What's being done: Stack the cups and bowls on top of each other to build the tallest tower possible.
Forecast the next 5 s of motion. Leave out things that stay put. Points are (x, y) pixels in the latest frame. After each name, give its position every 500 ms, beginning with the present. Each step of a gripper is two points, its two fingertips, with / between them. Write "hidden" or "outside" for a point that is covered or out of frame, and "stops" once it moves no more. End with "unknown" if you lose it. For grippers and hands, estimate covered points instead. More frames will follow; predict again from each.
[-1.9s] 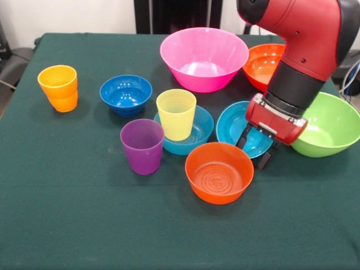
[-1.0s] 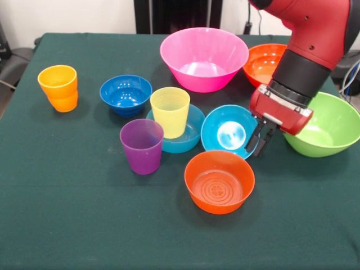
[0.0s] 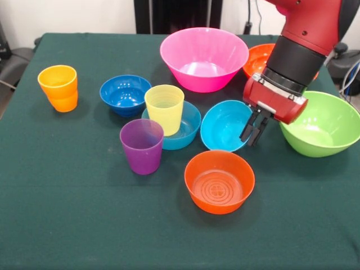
glossy light blue bowl: (229, 127) (233, 127) (233, 115) (230, 99) (215, 94) (214, 95) (218, 97) (215, 92) (192, 82) (188, 80) (192, 82)
gripper: (247, 144)/(247, 144) (251, 143)/(251, 143) (252, 126)/(252, 126) (251, 109)/(251, 109) (234, 102)/(234, 102) (231, 103)/(231, 103) (237, 106)/(237, 106) (240, 101)/(240, 101) (209, 89)/(209, 89) (203, 87)/(203, 87) (212, 90)/(212, 90)

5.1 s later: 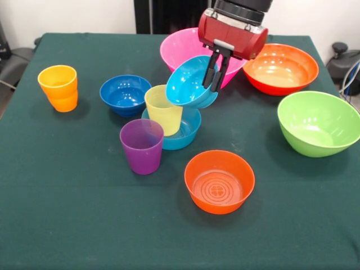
glossy light blue bowl: (192, 82) (183, 83) (170, 82) (175, 82) (178, 80) (172, 78) (166, 74) (167, 74) (166, 75) stops
gripper: (211, 90)/(211, 90) (200, 91)/(200, 91) (187, 89)/(187, 89) (198, 89)/(198, 89) (199, 89)/(199, 89) (187, 83)/(187, 83) (186, 82)/(186, 82) (189, 82)/(189, 82) (188, 83)/(188, 83) stops

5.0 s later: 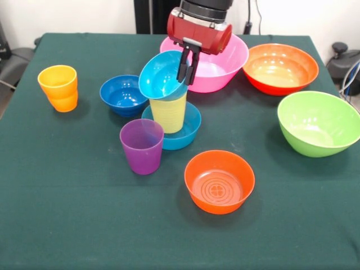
glossy light blue bowl: (164, 76) (165, 84) stops
gripper: (186, 83)/(186, 83) (196, 89)/(176, 81) (196, 91)/(176, 84) (195, 94)/(174, 87) (191, 55)/(171, 48) outside outside (275, 7)/(246, 1) (255, 67)/(230, 60) (242, 81)/(219, 74) (241, 77)/(217, 70)

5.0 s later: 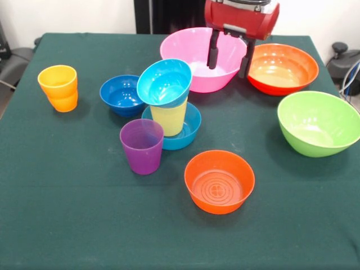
gripper: (241, 77)/(217, 70) (242, 70)/(217, 63) (243, 69)/(218, 62) (215, 76)/(193, 68) (127, 89)/(110, 79) (116, 98)/(99, 90) (136, 97)/(119, 90) (126, 84)/(109, 77) (83, 69)/(67, 63) (119, 82)/(100, 76) (160, 92)/(139, 88)

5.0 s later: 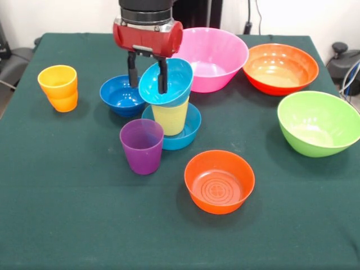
gripper: (160, 92)/(140, 88) (133, 85)/(114, 80) (131, 86)/(111, 80) (143, 91)/(122, 85) (140, 95)/(120, 89) (139, 104)/(120, 97) (143, 105)/(125, 98) (148, 106)/(129, 99) (148, 111)/(129, 104) (138, 110)/(120, 103) (104, 104)/(87, 95)

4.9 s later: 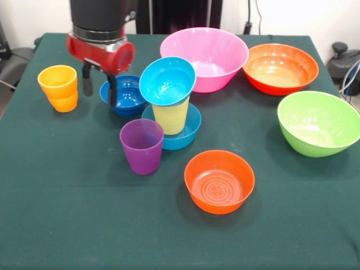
gripper: (106, 104)/(89, 96) (98, 107)/(81, 98) (104, 113)/(87, 104) (103, 113)/(86, 105) (89, 115)/(72, 105) (79, 118)/(60, 108) (89, 121)/(69, 110) (101, 123)/(80, 112) (104, 123)/(84, 113) (105, 123)/(85, 113) (109, 125)/(89, 115)

